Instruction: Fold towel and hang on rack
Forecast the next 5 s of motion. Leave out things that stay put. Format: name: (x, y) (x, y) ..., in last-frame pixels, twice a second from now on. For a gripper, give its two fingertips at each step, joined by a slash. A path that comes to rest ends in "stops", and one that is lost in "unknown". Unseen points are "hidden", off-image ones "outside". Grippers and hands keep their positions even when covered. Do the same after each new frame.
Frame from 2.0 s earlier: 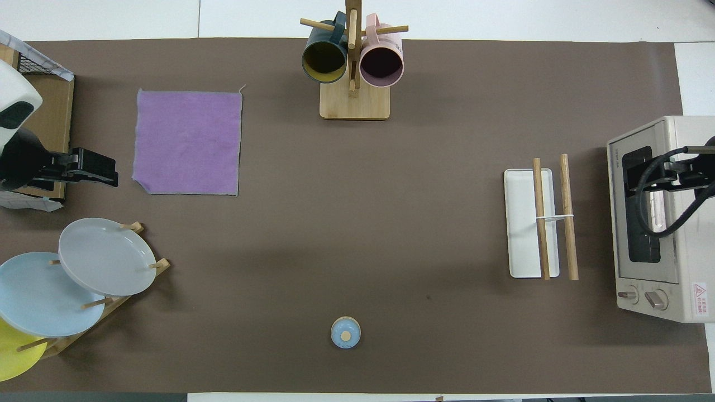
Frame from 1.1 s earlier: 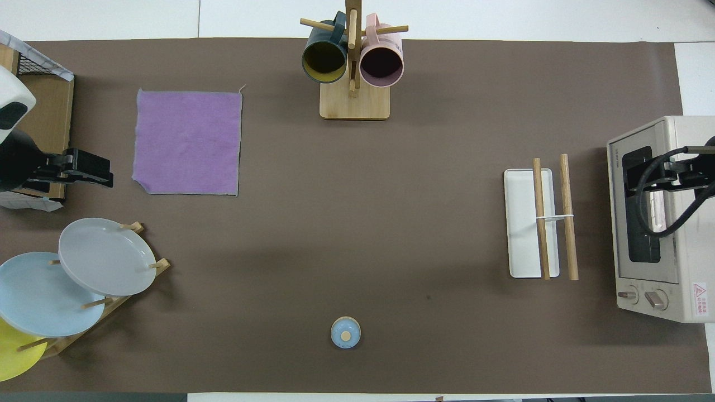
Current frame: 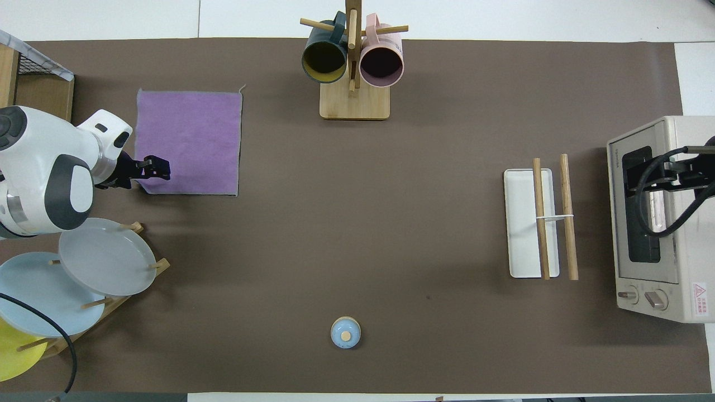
purple and gray towel: (188, 143) (188, 143) (188, 143) (187, 144) (187, 144) (194, 143) (214, 148) (230, 154) stops
robot's left gripper: (167, 174)/(131, 183) (153, 174)/(120, 186) (148, 176)/(128, 185) (143, 179)/(136, 182) (142, 180)/(141, 180) (143, 163)/(142, 163) (238, 183)/(237, 183) (245, 194)/(225, 183) (227, 175)/(187, 167) (217, 170)/(183, 167) (225, 173)/(195, 172)

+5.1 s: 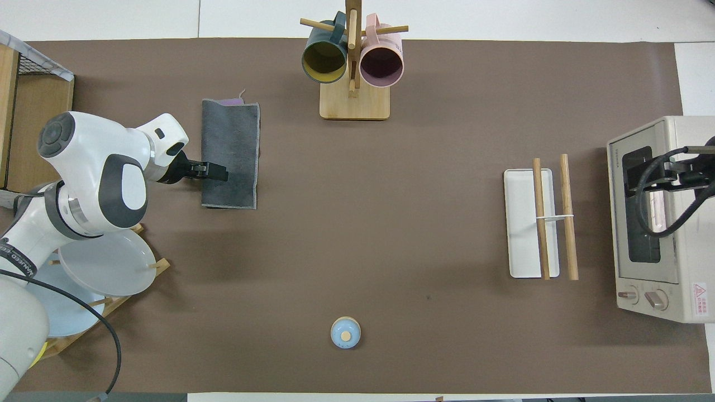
purple and gray towel: (230, 154) (230, 154) (229, 151) (222, 154) (229, 163) (274, 169) (331, 181) (363, 187) (368, 190) stops
robot's left gripper: (225, 173)/(196, 172) (223, 175)/(207, 174) (214, 175)/(214, 175) (208, 153)/(207, 154) (237, 147)/(236, 148) (277, 157)/(277, 158) (321, 153)/(322, 155) (367, 167)/(368, 168) (372, 169)/(372, 170) stops
robot's right gripper: (706, 188)/(638, 187) (706, 188)/(638, 187) (705, 188)/(638, 187) (701, 189)/(634, 190) (684, 190)/(621, 193) (635, 191)/(582, 184) (550, 191)/(523, 138) (458, 195)/(453, 127) (439, 218)/(433, 157) (406, 217)/(398, 162) (396, 195)/(394, 184)

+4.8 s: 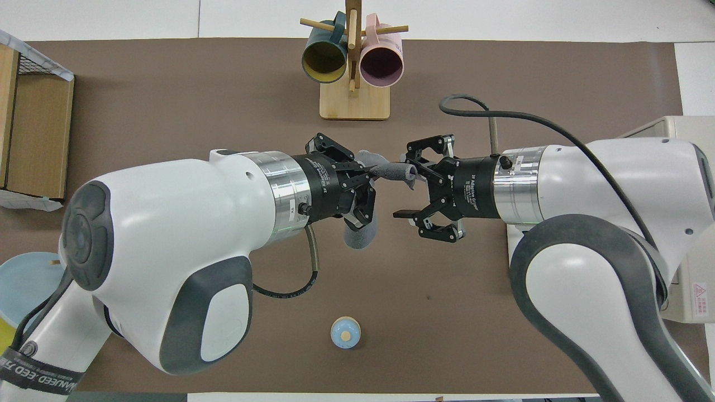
purple and gray towel: (369, 190) (369, 197) (377, 198) (423, 204) (504, 219) (541, 213) (557, 201) (562, 198) (559, 199) (548, 200) (543, 201)
robot's left gripper: (375, 169)/(376, 171) (377, 174)/(377, 175) (376, 178)/(379, 184) (341, 149)/(363, 199) (253, 130)/(253, 187) (188, 128)/(163, 173) (137, 147)/(80, 163) (118, 178)/(55, 181) (128, 172)/(68, 176) stops
robot's right gripper: (400, 206)/(394, 173) (395, 190)/(395, 189) (395, 191)/(395, 190) (450, 204)/(449, 203) (542, 203)/(541, 203) (582, 192)/(580, 192) (613, 176)/(612, 177) (621, 179)/(620, 179) (625, 183)/(617, 185) (666, 177)/(615, 189) outside/(676, 172)

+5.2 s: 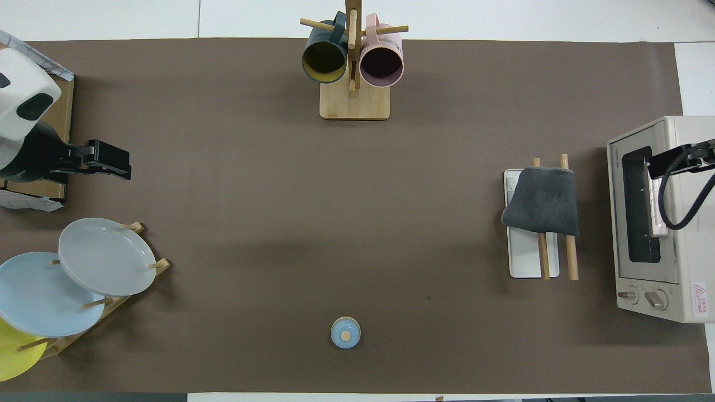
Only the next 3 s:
robot's right gripper: outside/(666, 168) (702, 176)/(633, 181) outside/(654, 172) outside/(657, 172) outside/(652, 172) (707, 169)/(642, 171) (706, 171)/(640, 174)

